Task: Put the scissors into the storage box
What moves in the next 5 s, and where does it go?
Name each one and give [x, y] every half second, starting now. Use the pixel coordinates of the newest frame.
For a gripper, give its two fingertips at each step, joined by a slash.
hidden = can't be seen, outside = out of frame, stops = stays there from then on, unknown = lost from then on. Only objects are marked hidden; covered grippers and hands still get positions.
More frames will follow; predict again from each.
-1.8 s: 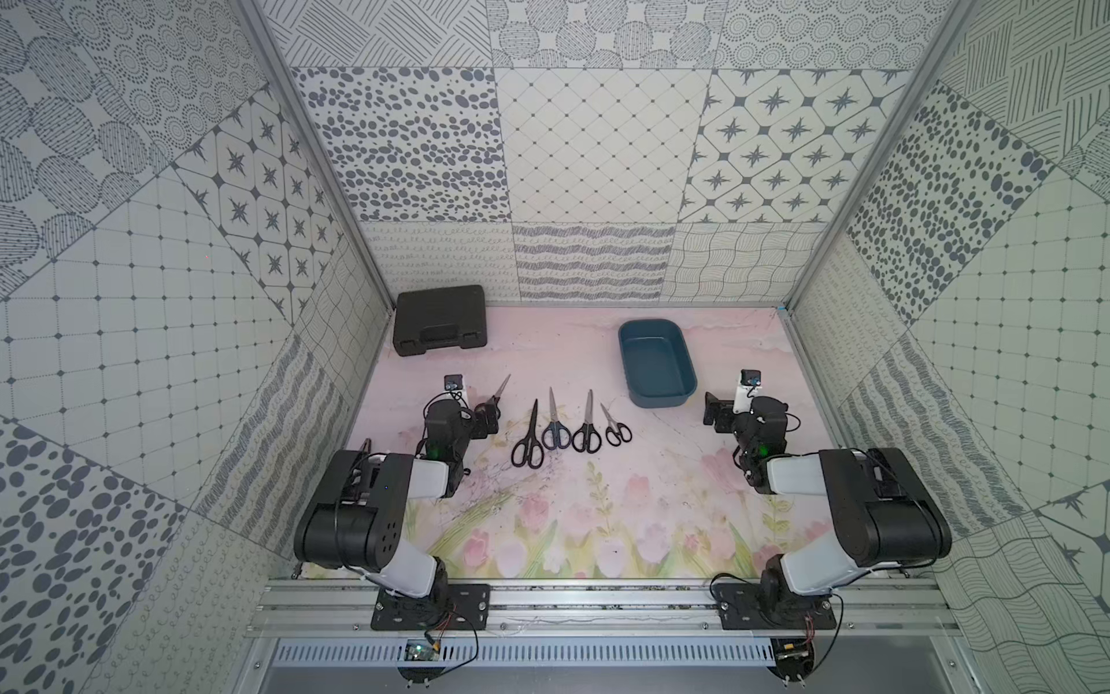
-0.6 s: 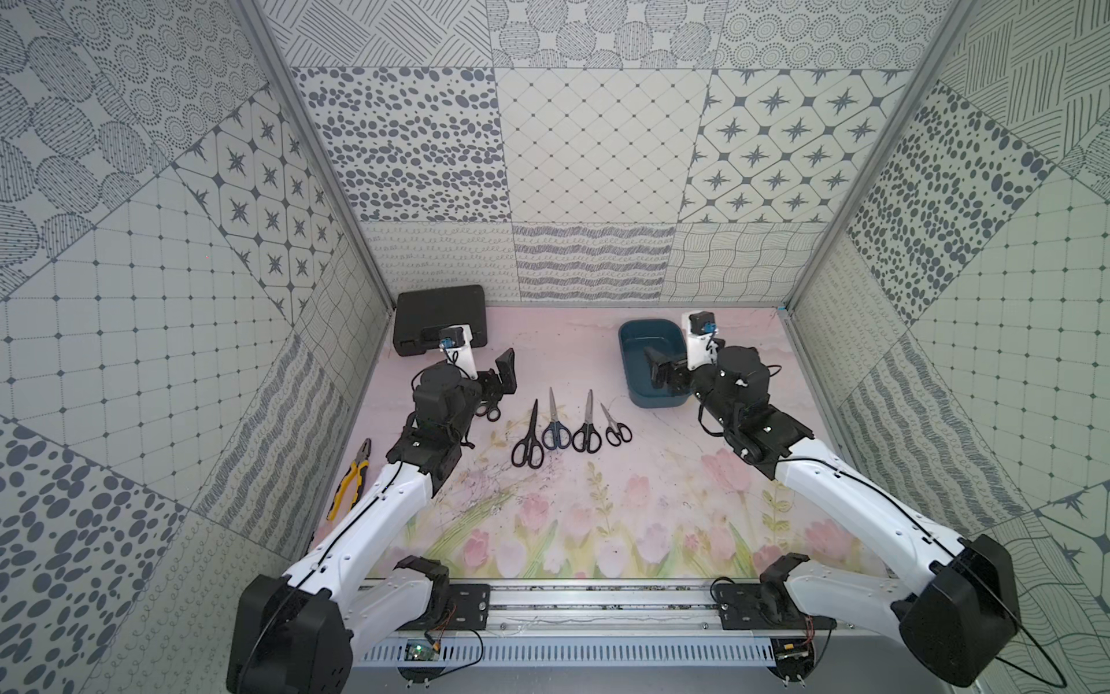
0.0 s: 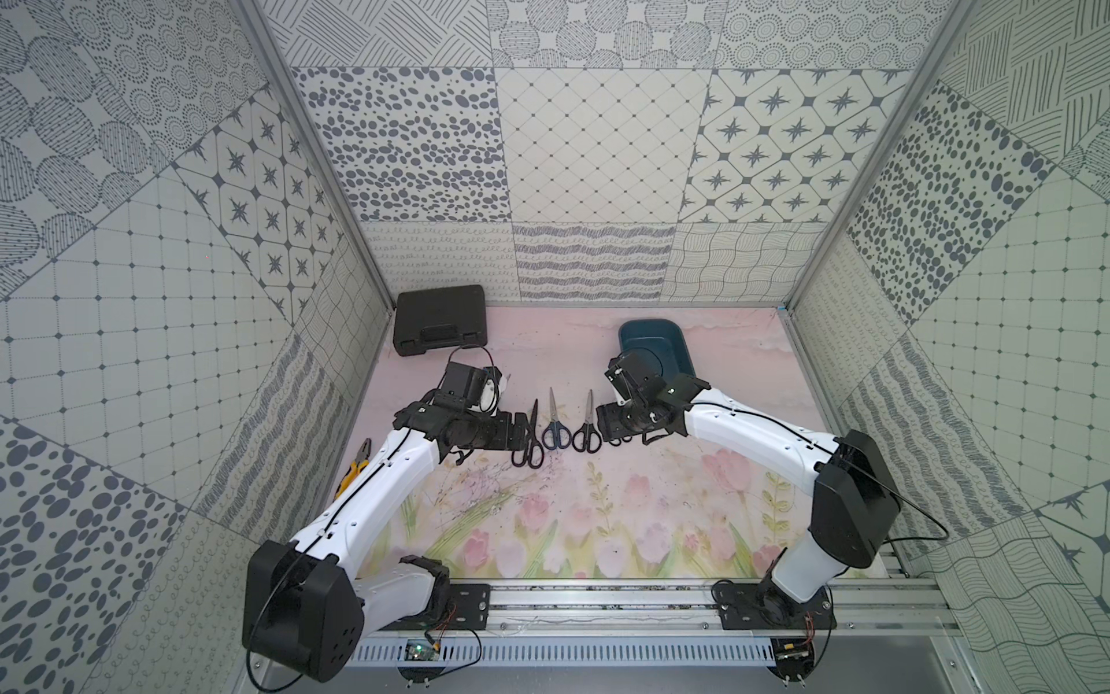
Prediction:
teal storage box: [657, 363] [657, 363] [661, 366] [671, 377] [683, 409] stops
right gripper: [605, 437]/[598, 409] [631, 403]/[624, 380] [631, 402]/[625, 386] [637, 406]/[631, 398] [645, 437]/[640, 432] [644, 441]/[638, 435] [640, 451]/[631, 442] [626, 425]/[615, 409] [624, 426]/[607, 421] stops

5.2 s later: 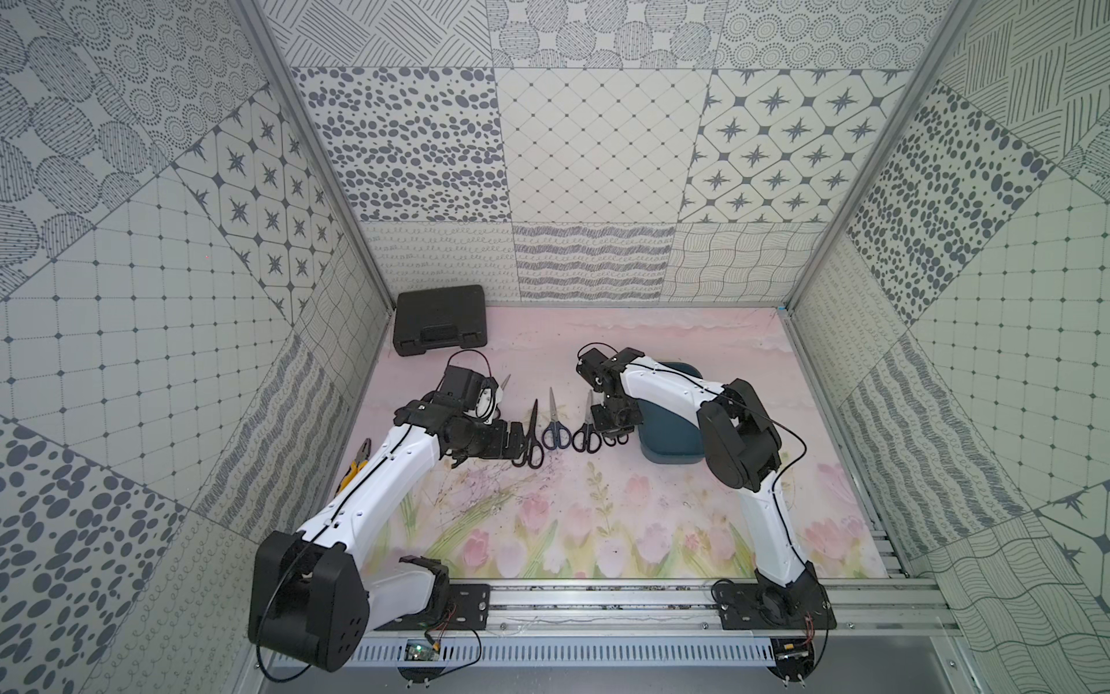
small black-handled scissors: [614, 427] [610, 429] [609, 422] [612, 402] [659, 393] [676, 409] [669, 420] stops
left gripper: [520, 455]/[522, 425] [519, 455]/[522, 423] [519, 455]/[521, 422] [534, 464]/[546, 437] [589, 480]/[613, 459] [606, 468]/[628, 447] [585, 457]/[606, 430] [534, 469]/[556, 435] [515, 489]/[534, 455] stops
right gripper: [617, 429]/[607, 429] [614, 429]/[605, 429] [612, 422]/[604, 422] [615, 404]/[607, 404] [663, 397]/[654, 397] [683, 409]/[673, 409] [673, 413]/[654, 413] [621, 414]/[602, 416] [591, 418]/[571, 420] [591, 425]/[574, 425] [588, 427]/[579, 427]

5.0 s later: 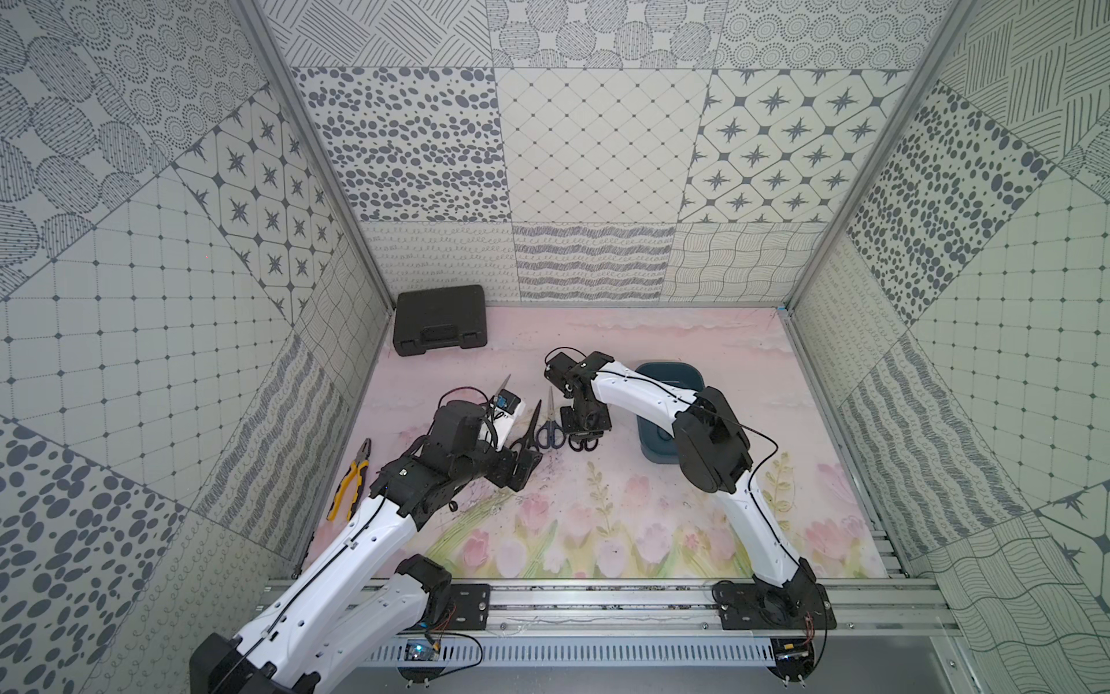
large black-handled scissors: [585, 423] [592, 420] [600, 422] [598, 411] [616, 376] [673, 393] [671, 414] stops
left gripper: [520, 488]/[541, 455] [521, 487]/[542, 454] [525, 484]/[546, 456] [525, 484]/[546, 456] [555, 477]/[576, 448] [606, 476]/[634, 451] [613, 484]/[642, 460] [604, 482]/[632, 455] [570, 456]/[587, 423] [516, 449]/[518, 417] [512, 462]/[510, 431]
right gripper: [588, 427]/[579, 427] [597, 424]/[588, 424] [604, 425]/[595, 425] [604, 413]/[595, 413] [621, 380]/[612, 380] [680, 398]/[671, 398] [679, 415]/[668, 415] [680, 414]/[660, 414] [651, 402]/[628, 402] [579, 420]/[561, 420] [558, 429]/[541, 429]

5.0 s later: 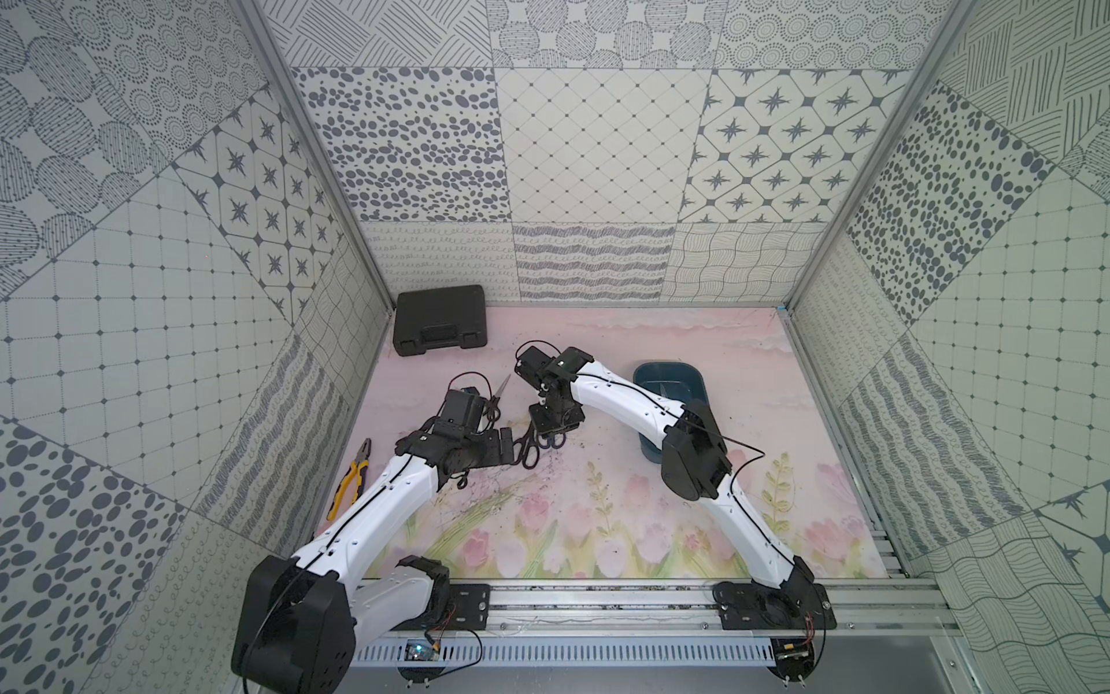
blue-handled scissors: [552, 422] [552, 422] [565, 420] [576, 423] [601, 392] [662, 383] [670, 405] stops
left gripper: [512, 462]/[510, 430] [517, 468]/[515, 435] [520, 467]/[519, 434] [527, 465]/[536, 437] [554, 453]/[571, 426] [602, 457]/[627, 432] [621, 469]/[646, 449] [612, 479]/[642, 453] [564, 453]/[578, 418] [529, 444]/[534, 411] [537, 449]/[542, 417]
right gripper: [558, 429]/[541, 429] [555, 429]/[546, 429] [571, 427]/[562, 427] [583, 430]/[574, 430] [608, 401]/[599, 401] [669, 390]/[661, 390] [677, 408]/[668, 408] [683, 413]/[666, 413] [669, 399]/[649, 397] [664, 390]/[643, 389] [675, 396]/[659, 396]

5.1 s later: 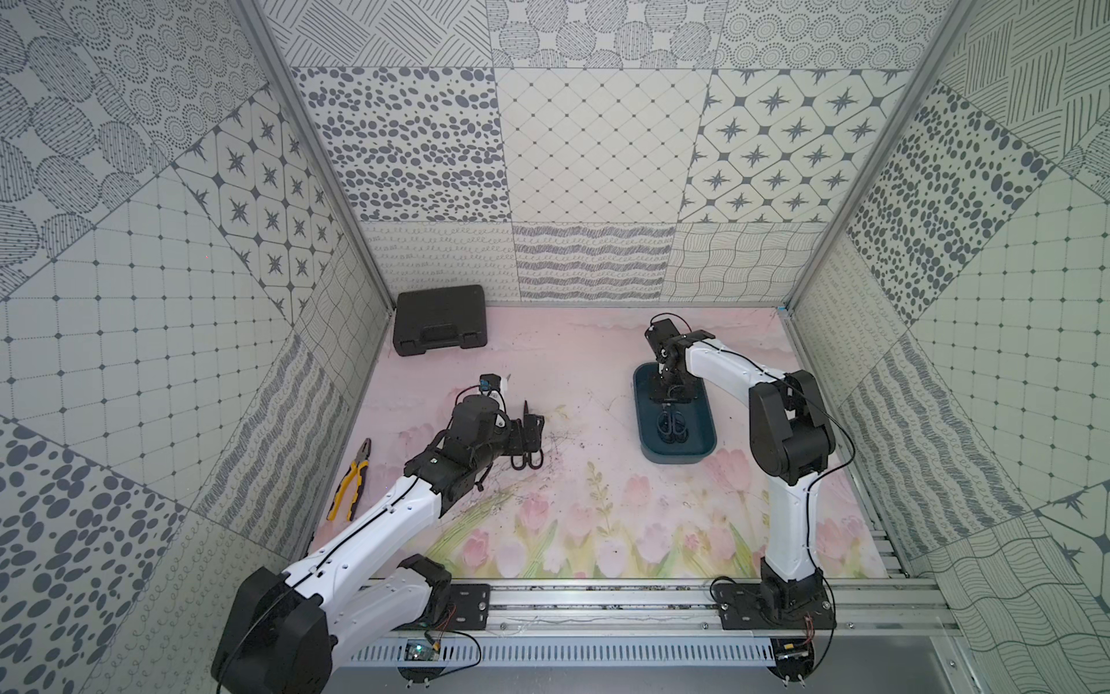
large all-black scissors: [527, 437] [527, 437] [527, 437] [527, 437] [527, 437] [526, 436] [545, 425] [574, 410] [624, 385] [676, 397] [680, 414]
left gripper: [538, 449]/[543, 418] [543, 442]/[549, 412] [536, 434]/[543, 400] [511, 439]/[509, 408] [482, 448]/[468, 422] [485, 451]/[472, 423] [492, 448]/[486, 421] [510, 444]/[523, 418] [554, 445]/[575, 421] [608, 457]/[636, 436] [594, 449]/[617, 428]
right gripper: [676, 397]/[661, 397] [663, 407]/[646, 407] [654, 397]/[634, 397] [599, 421]/[579, 423] [532, 455]/[513, 460] [531, 443]/[522, 445] [551, 430]/[543, 432] [582, 414]/[574, 416] [633, 387]/[624, 389] [683, 400]/[674, 401] [679, 414]/[669, 409]

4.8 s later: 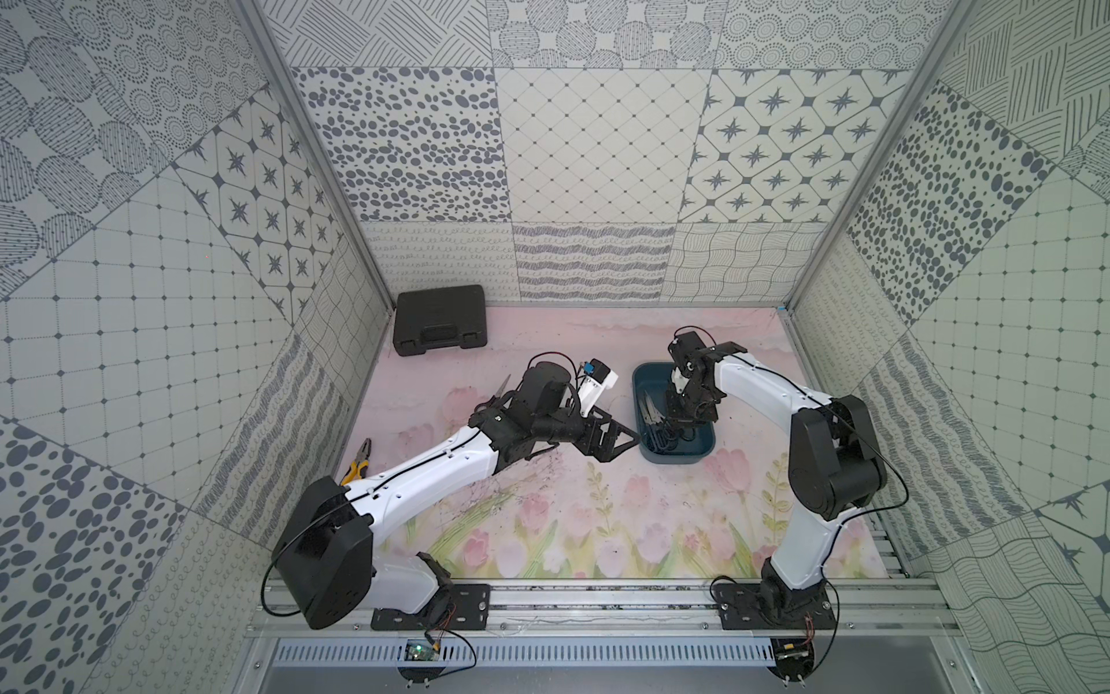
small black-handled scissors: [493, 401] [493, 401] [493, 401] [493, 401] [493, 401] [493, 401] [493, 401] [495, 399] [504, 393] [526, 381] [598, 364]
left gripper: [610, 460]/[638, 439] [561, 428]/[576, 406] [512, 404]/[525, 388] [480, 397]/[500, 391] [479, 403]/[498, 396] [485, 404]/[500, 397] [491, 401]/[499, 399] [492, 399]/[501, 398] [500, 393]/[509, 391] [523, 381]/[531, 379] [593, 367]/[602, 366]
right gripper: [687, 413]/[676, 415] [663, 415]/[655, 398] [628, 433]/[613, 408] [604, 453]/[578, 428] [608, 451]/[583, 425] [610, 451]/[585, 425] [610, 451]/[586, 425] [610, 451]/[588, 425] [612, 449]/[590, 422] [618, 442]/[601, 412] [674, 415]/[665, 384]

